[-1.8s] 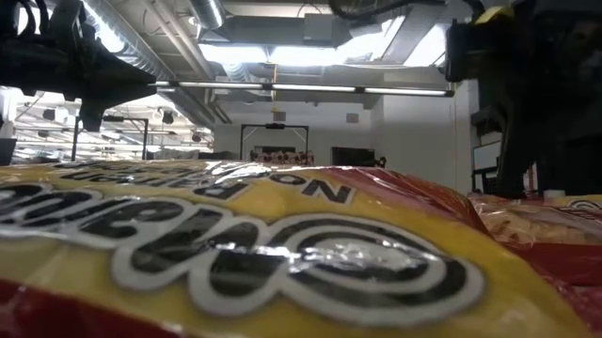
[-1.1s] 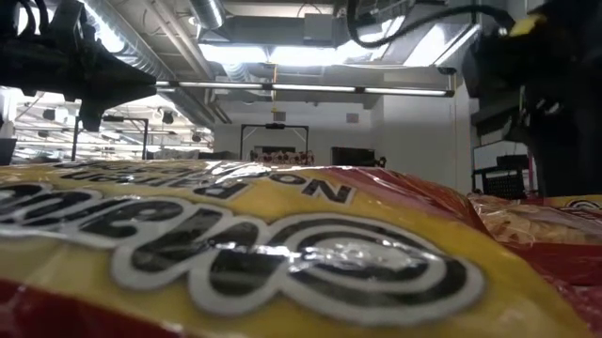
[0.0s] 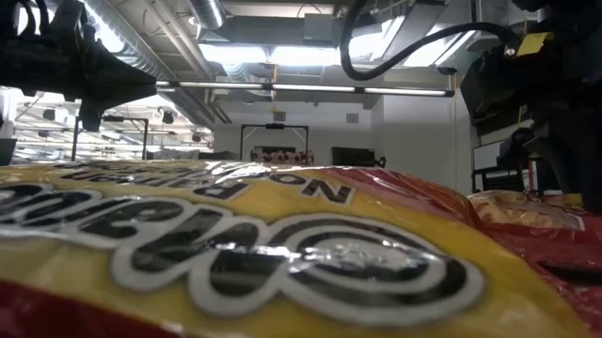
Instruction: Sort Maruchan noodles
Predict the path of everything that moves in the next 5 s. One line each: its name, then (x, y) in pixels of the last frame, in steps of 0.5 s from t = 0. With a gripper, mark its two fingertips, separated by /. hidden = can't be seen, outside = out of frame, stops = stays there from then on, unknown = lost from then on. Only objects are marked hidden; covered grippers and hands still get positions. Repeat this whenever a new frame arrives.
red and yellow ramen packet: (570, 225) (559, 199) (373, 89) (291, 80) (284, 133) (295, 153) (303, 167) stops
robot's left gripper: (157, 90)/(157, 81) (157, 90)/(157, 82) (157, 90)/(157, 82) (157, 92)/(157, 84) (157, 93)/(157, 84) (155, 96)/(157, 89) (154, 99)/(156, 91) (153, 38)/(151, 27) outside outside outside
robot's right gripper: (600, 237)/(599, 237) (582, 182)/(581, 183) (431, 76)/(431, 76) (310, 74)/(310, 74) (319, 132)/(319, 132) (321, 156)/(323, 157) (316, 143)/(334, 149) (357, 89)/(366, 96) (498, 69)/(495, 80) outside outside

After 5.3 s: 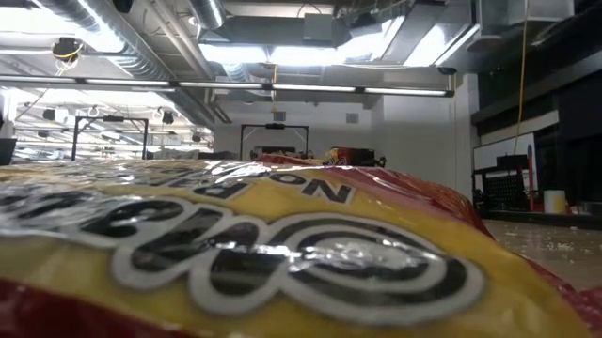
orange ramen packet: hidden hidden (555, 223) (546, 223) (550, 222) (557, 222) (557, 222) (557, 223) (547, 209) (501, 159) (420, 121)
robot's left gripper: outside outside (211, 10)/outside (212, 12)/outside (212, 12)/outside (212, 12)/outside (211, 13)/outside (211, 13)/outside (211, 16)/outside stops
robot's right gripper: outside (543, 180)/(597, 178) (506, 206)/(570, 218) (504, 221)/(537, 231) (531, 191)/(532, 191) (518, 142)/(521, 142) (497, 180)/(559, 192) (518, 212)/(550, 220) (533, 205)/(533, 205) (493, 131)/(493, 131) (416, 96)/(416, 96)

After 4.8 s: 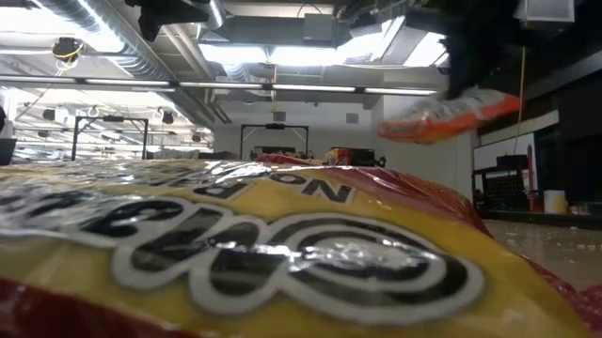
orange ramen packet: (449, 116) (376, 129) (358, 157) (356, 176) hidden hidden hidden hidden hidden hidden hidden
robot's left gripper: (211, 16)/(212, 0) (210, 21)/(212, 6) (209, 22)/(212, 8) (210, 21)/(212, 6) (209, 15)/outside (207, 19)/(206, 2) (206, 22)/(205, 5) (175, 68)/(175, 55) (157, 115)/(158, 106) (114, 193)/(118, 189) (112, 203)/(112, 196)
robot's right gripper: (447, 95)/(447, 95) (370, 109)/(370, 109) (369, 155)/(369, 155) (354, 137)/(360, 138) (307, 106)/(311, 108) (314, 154)/(320, 154) (301, 124)/(307, 129) (289, 129)/(296, 134) (331, 152)/(334, 156) (347, 151)/(346, 155) (339, 146)/(340, 150)

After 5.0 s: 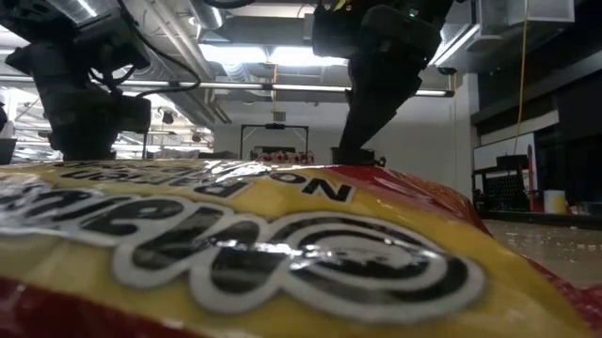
robot's left gripper: (112, 203)/(112, 196) (113, 204)/(116, 196) (134, 146)/(138, 132) (115, 128)/(121, 114) (102, 157)/(115, 135) (77, 185)/(106, 175) (37, 184)/(76, 178) (79, 220)/(118, 201) (103, 224)/(139, 200) (94, 231)/(129, 207) (92, 232)/(127, 206)
robot's right gripper: (339, 146)/(340, 150) (241, 56)/(249, 69) (228, 23)/(235, 36) (232, 27)/(237, 41) (242, 46)/(245, 58) (249, 73)/(253, 85) (251, 76)/(254, 87) (250, 79)/(258, 92) (218, 110)/(234, 124) (237, 138)/(251, 148) (197, 161)/(219, 179)

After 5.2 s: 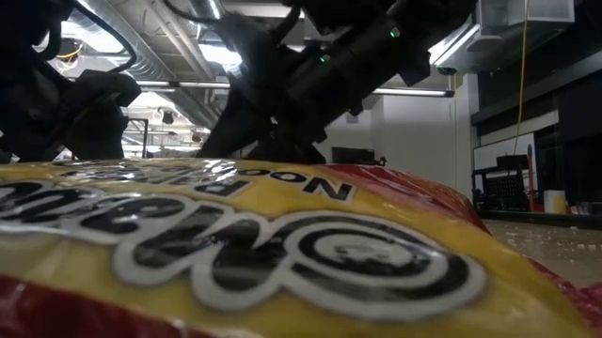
blue and yellow ramen packet: hidden hidden hidden hidden hidden hidden hidden hidden (162, 150) (169, 151) (180, 152)
robot's left gripper: (94, 231)/(128, 204) (99, 228)/(131, 201) (105, 225)/(133, 198) (124, 227)/(153, 200) (142, 200)/(168, 171) (148, 193)/(150, 191) (155, 168)/(155, 168) (143, 217)/(143, 217) (127, 235)/(127, 235) (139, 232)/(139, 232) (157, 227)/(157, 227)
robot's right gripper: (190, 155)/(213, 176) (222, 174)/(241, 187) (237, 141)/(234, 130) (241, 162)/(232, 131) (239, 159)/(239, 134) (236, 157)/(240, 135) (230, 153)/(241, 139) (229, 151)/(240, 138) (236, 156)/(236, 129) (226, 149)/(212, 112) (220, 147)/(201, 107)

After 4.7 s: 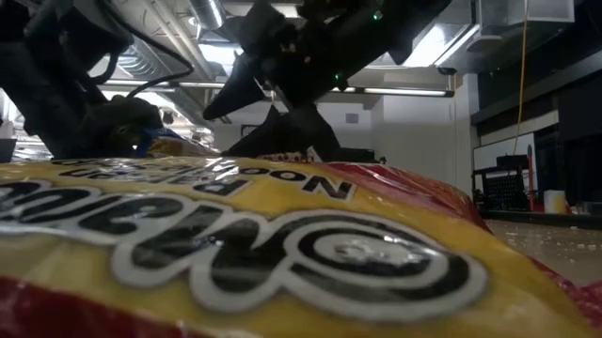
blue and yellow ramen packet: (175, 151) (183, 152) (196, 155) (209, 152) (221, 142) (250, 136) (248, 142) hidden hidden hidden hidden
robot's left gripper: (148, 230)/(148, 230) (160, 227)/(160, 227) (164, 224)/(164, 224) (165, 223)/(165, 223) (163, 157)/(163, 157) (178, 109)/(178, 109) stops
robot's right gripper: (223, 149)/(206, 111) (217, 154)/(199, 115) (207, 186)/(188, 147) (221, 181)/(214, 171) (242, 126)/(238, 118) (273, 131)/(274, 125) (264, 142)/(265, 136) (262, 147)/(264, 138) (273, 134)/(276, 128) (277, 149)/(278, 147) (274, 153)/(275, 152)

